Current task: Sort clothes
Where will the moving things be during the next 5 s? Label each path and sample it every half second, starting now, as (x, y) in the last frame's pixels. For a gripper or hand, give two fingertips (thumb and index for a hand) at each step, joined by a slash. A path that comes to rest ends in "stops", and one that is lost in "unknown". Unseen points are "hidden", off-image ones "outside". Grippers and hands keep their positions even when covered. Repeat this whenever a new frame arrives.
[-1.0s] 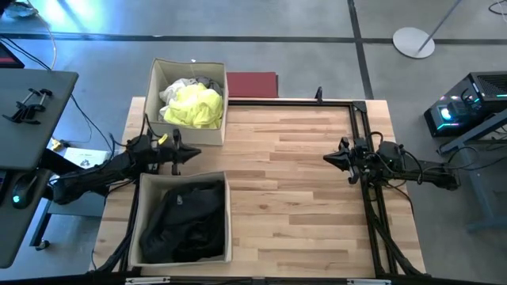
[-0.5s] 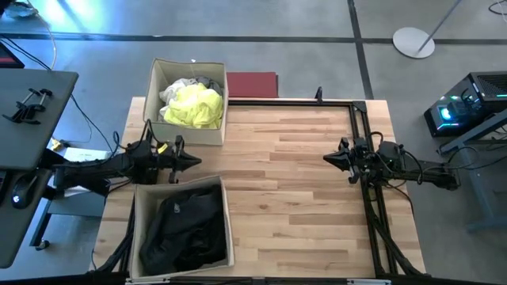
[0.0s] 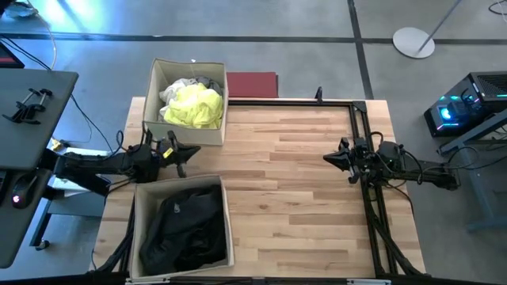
robot's left gripper: (201, 149)/(201, 149) (210, 162)/(210, 162) (206, 175)/(206, 175) (200, 166)/(200, 166) (198, 164)/(198, 164) (199, 165)/(199, 165) (199, 166)/(199, 166) (199, 166)/(199, 166) (199, 166)/(199, 166) (199, 165)/(199, 165) (200, 159)/(200, 159)

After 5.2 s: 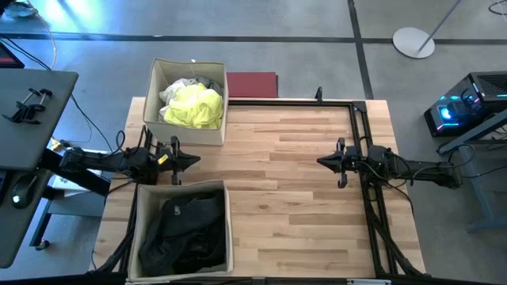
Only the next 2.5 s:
human hand: outside outside outside outside (3, 207)/(17, 196) (4, 188)/(16, 179)

